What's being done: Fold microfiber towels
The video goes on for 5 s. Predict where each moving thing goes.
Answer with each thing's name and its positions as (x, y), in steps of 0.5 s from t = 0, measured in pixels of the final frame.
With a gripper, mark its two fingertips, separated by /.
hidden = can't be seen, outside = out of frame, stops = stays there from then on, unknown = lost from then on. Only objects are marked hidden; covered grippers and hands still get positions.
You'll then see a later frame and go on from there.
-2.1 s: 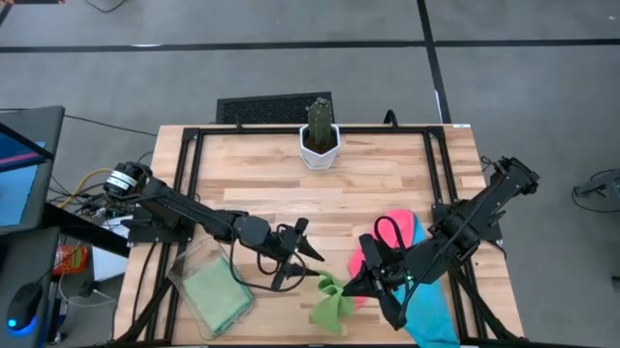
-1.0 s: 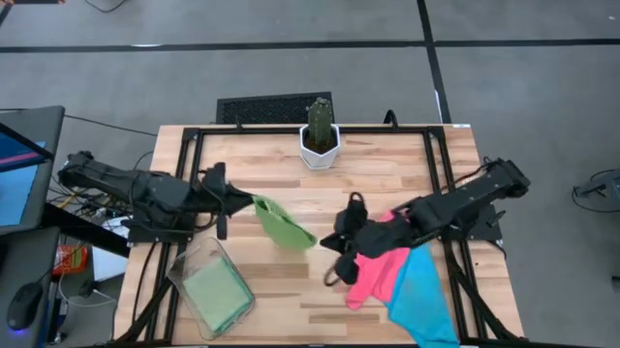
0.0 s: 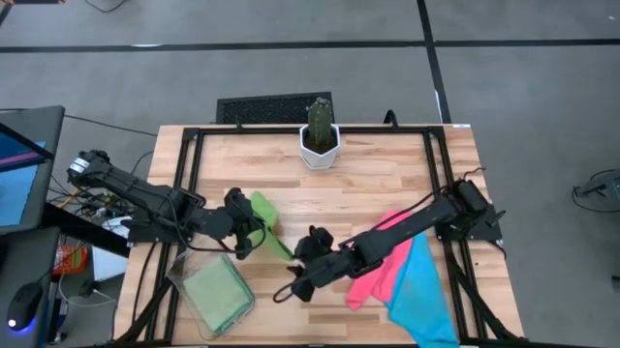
green microfiber towel: (263, 222) (261, 225) (263, 229) (270, 234) (289, 242) (328, 219) (313, 237) (302, 247) stops
robot's left gripper: (267, 224)/(267, 224) (265, 241)/(265, 241) (267, 235)/(267, 235) (271, 233)/(271, 233) (269, 236)/(269, 236) (265, 217)/(265, 217) (286, 215)/(286, 226) (291, 222)/(290, 236) (292, 229)/(291, 239) (293, 231)/(293, 234) (285, 230)/(285, 230)
robot's right gripper: (287, 268)/(293, 256) (279, 249)/(286, 237) (268, 246)/(274, 235) (269, 234)/(273, 228) (288, 219)/(289, 219) (326, 198)/(326, 198) (303, 221)/(304, 220) (296, 229)/(297, 228) stops

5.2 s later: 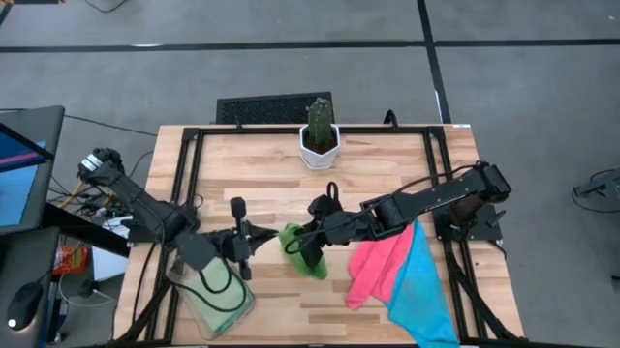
green microfiber towel: (301, 251) (293, 253) (291, 243) (290, 204) (293, 194) (300, 236) (293, 192) (298, 164) (297, 178) (301, 185) (306, 212)
robot's left gripper: (278, 233)/(278, 233) (270, 232)/(270, 232) (262, 242)/(262, 242) (236, 182)/(236, 182) (233, 205)/(233, 205) (240, 253)/(240, 253) (226, 165)/(226, 165) (229, 159)/(229, 159) (228, 149)/(228, 149) (234, 176)/(234, 176) (240, 225)/(240, 225)
robot's right gripper: (295, 232)/(296, 230) (293, 236)/(295, 234) (292, 227)/(293, 226) (328, 162)/(329, 162) (345, 199)/(346, 199) (345, 253)/(348, 252) (361, 160)/(362, 160) (358, 148)/(359, 148) (357, 153)/(358, 153) (362, 187)/(364, 186) (356, 235)/(358, 235)

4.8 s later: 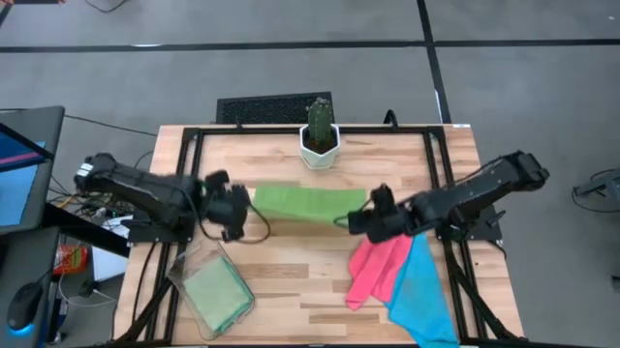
green microfiber towel: (307, 205) (305, 219) (306, 231) (306, 233) (306, 233) (306, 233) (306, 233) (306, 233) (303, 243) (301, 243) (301, 237)
robot's left gripper: (240, 206)/(240, 206) (238, 231)/(238, 231) (242, 245)/(242, 245) (245, 247)/(245, 247) (245, 246)/(245, 246) (245, 246)/(245, 246) (246, 245)/(246, 245) (246, 244)/(246, 244) (242, 253)/(242, 253) (236, 263)/(236, 263) (239, 236)/(239, 236)
robot's right gripper: (358, 218)/(360, 218) (355, 244)/(359, 243) (359, 265)/(368, 262) (337, 266)/(338, 253) (323, 280)/(320, 268) (333, 287)/(331, 273) (333, 282)/(333, 271) (332, 275)/(332, 271) (332, 291)/(332, 291) (350, 282)/(351, 282) (351, 240)/(352, 240)

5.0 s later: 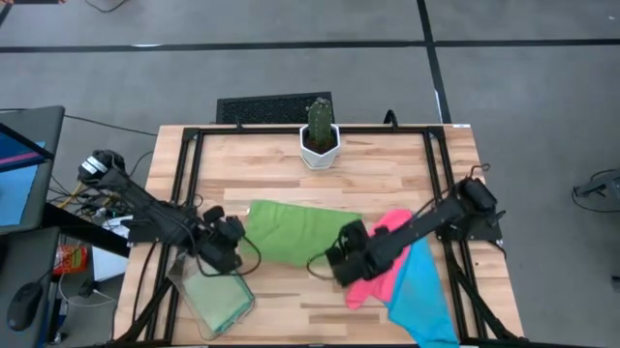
green microfiber towel: (301, 237) (302, 234) (302, 232) (302, 229) stops
robot's left gripper: (239, 236)/(239, 236) (244, 213)/(244, 213) (249, 206)/(249, 206) (243, 207)/(243, 207) (249, 201)/(249, 202) (248, 200)/(252, 207) (270, 216)/(271, 219) (257, 224)/(257, 224) (252, 221)/(252, 221) stops
robot's right gripper: (351, 240)/(352, 240) (357, 223)/(358, 222) (361, 224)/(362, 223) (357, 221)/(360, 219) (360, 219)/(367, 215) (351, 215)/(363, 210) (343, 244)/(353, 239) (346, 252)/(353, 249) (347, 245)/(354, 242) (355, 228)/(361, 225) (358, 229)/(364, 225)

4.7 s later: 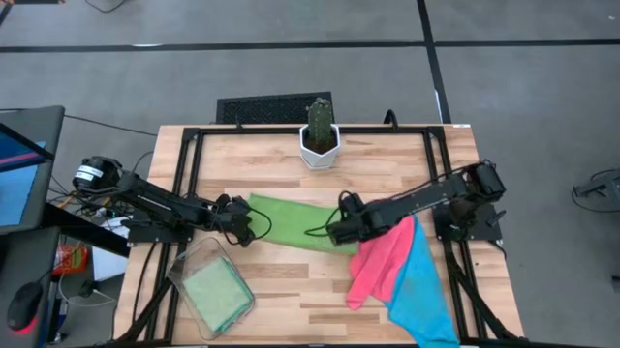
robot's left gripper: (250, 219)/(250, 220) (250, 220)/(250, 220) (260, 223)/(260, 223) (263, 231)/(263, 232) (259, 236)/(259, 236) (259, 235)/(259, 235) (258, 222)/(259, 222) (262, 216)/(262, 216) (259, 218)/(259, 218) (265, 221)/(265, 221) (266, 222)/(266, 222)
robot's right gripper: (348, 223)/(354, 219) (361, 228)/(367, 224) (327, 236)/(333, 231) (320, 264)/(326, 260) (316, 253)/(322, 249) (326, 255)/(331, 251) (325, 231)/(330, 226) (323, 236)/(327, 231) (331, 253)/(334, 250) (330, 247)/(333, 244) (341, 242)/(341, 242)

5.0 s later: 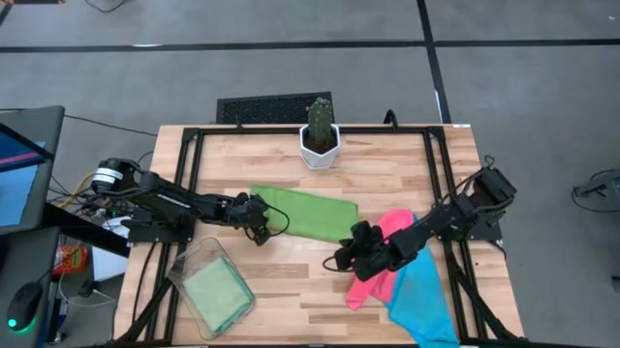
robot's left gripper: (266, 222)/(266, 222) (256, 223)/(256, 223) (252, 224)/(252, 224) (241, 230)/(241, 230) (251, 225)/(251, 225) (257, 210)/(257, 210) (256, 206)/(256, 206) (253, 198)/(253, 198) (262, 210)/(262, 210) (255, 216)/(255, 216) (255, 214)/(255, 214)
robot's right gripper: (341, 242)/(341, 242) (343, 248)/(344, 247) (343, 249)/(344, 248) (340, 249)/(341, 248) (348, 227)/(348, 227) (353, 215)/(354, 215) (351, 211)/(351, 211) (354, 194)/(354, 193) (351, 216)/(352, 216) (351, 226)/(352, 226) (329, 215)/(329, 215)

